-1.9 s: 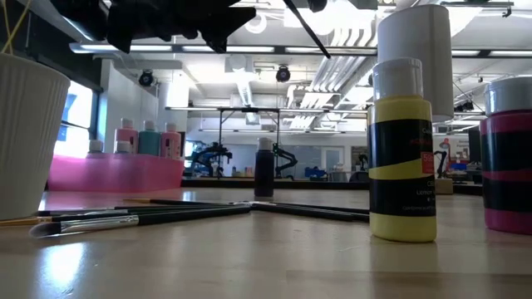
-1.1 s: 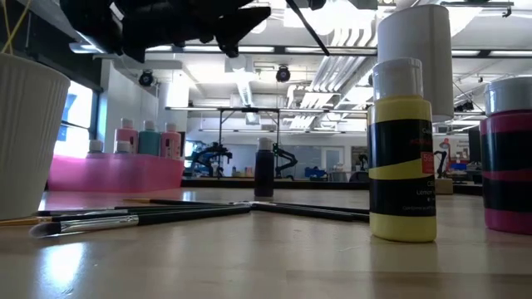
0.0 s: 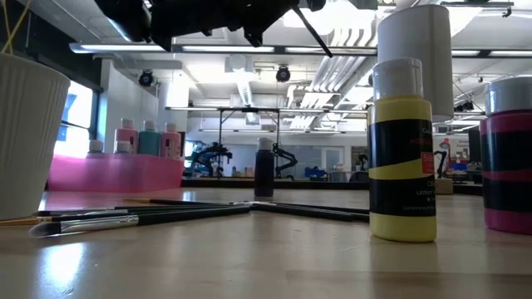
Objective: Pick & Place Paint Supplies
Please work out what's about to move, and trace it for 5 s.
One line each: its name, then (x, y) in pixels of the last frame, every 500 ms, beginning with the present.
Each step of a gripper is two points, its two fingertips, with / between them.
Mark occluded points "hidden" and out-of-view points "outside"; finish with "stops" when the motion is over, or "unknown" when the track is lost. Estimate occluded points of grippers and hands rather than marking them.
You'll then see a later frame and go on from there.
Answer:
flat paintbrush with gold ferrule: (293, 3) (292, 3) (292, 2) (291, 3) (287, 4) (263, 2) (210, 2) (158, 1) (118, 3) (86, 6) (57, 12)

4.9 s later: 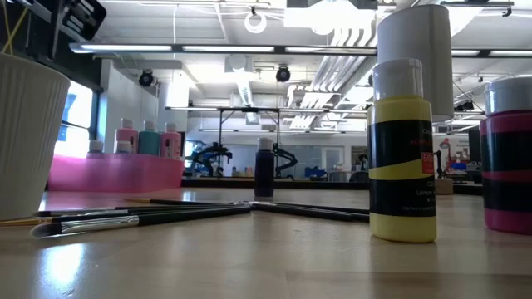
flat paintbrush with gold ferrule: (61, 8) (45, 25) (39, 53) (39, 68) (38, 71) (41, 73) (47, 90) (42, 91) stops
robot's left gripper: outside outside (62, 19)/(54, 14) (63, 60)/(56, 56) (60, 71)/(51, 65) (65, 72)/(55, 64) (97, 53)/(68, 30) outside outside outside outside

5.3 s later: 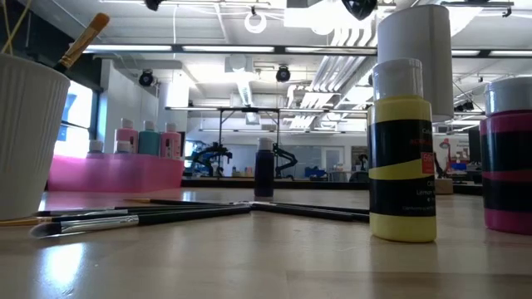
robot's left gripper: outside outside outside (209, 6)/outside (209, 3)/outside (202, 9)/outside outside (171, 31)/(164, 22) (157, 36)/(150, 26) (157, 43)/(152, 35) (157, 47)/(154, 41)
robot's right gripper: outside outside outside/(287, 5) outside/(288, 3) outside/(288, 3) outside/(299, 3) outside outside/(290, 9) (256, 21)/(260, 38) (241, 66)/(251, 80) (239, 129)/(250, 140)

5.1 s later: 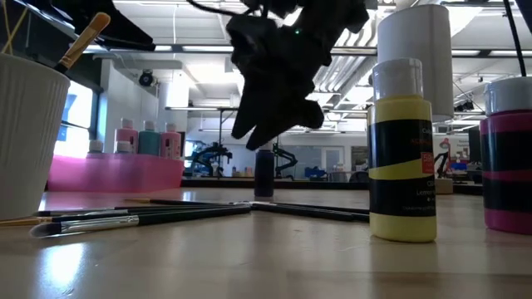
thin black paintbrush with silver ferrule: (304, 207) (304, 207) (304, 207) (304, 207) (304, 207) (306, 207) (312, 206) (312, 204) stops
robot's right gripper: (237, 139)/(249, 150) (238, 159)/(252, 167) (220, 128)/(234, 138) (220, 165)/(233, 170) (253, 194)/(263, 192) (257, 197)/(268, 196) (279, 203)/(288, 200) (255, 195)/(265, 193) (265, 197)/(277, 195) (270, 215)/(282, 211) (280, 216)/(287, 214)

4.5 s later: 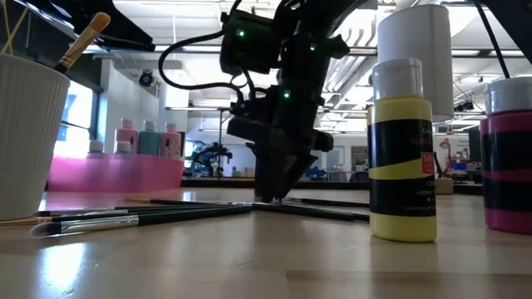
thin black paintbrush with silver ferrule: (315, 202) (315, 202) (315, 202) (315, 181) (300, 138) (263, 70) (227, 2) stops
robot's left gripper: (156, 47)/(154, 41) (156, 47)/(154, 41) (156, 47)/(154, 41) (156, 47)/(154, 41) (156, 47)/(154, 41) (165, 29)/(161, 18) outside (220, 0)/outside outside outside outside
robot's right gripper: (270, 215)/(282, 211) (280, 216)/(287, 214) (288, 216)/(288, 215) (284, 200)/(284, 200) (254, 119)/(254, 119) (223, 11)/(224, 11) outside stops

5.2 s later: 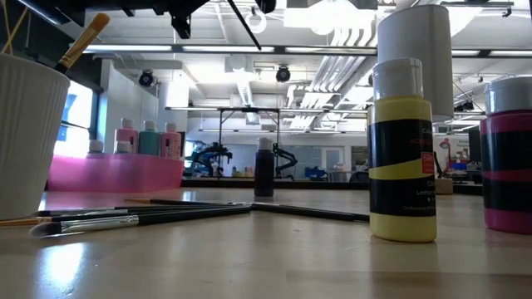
thin black paintbrush with silver ferrule: (230, 2) (230, 1) (230, 2) (205, 1) (166, 1) (123, 1) (76, 8) (45, 32) (39, 67) (36, 78) (35, 78)
robot's left gripper: outside outside outside outside outside outside outside outside (64, 41)/(62, 39) (54, 71)/(52, 68) (53, 74)/(46, 67)
robot's right gripper: outside outside outside outside outside outside (345, 33)/(345, 33) (347, 26)/(347, 26) stops

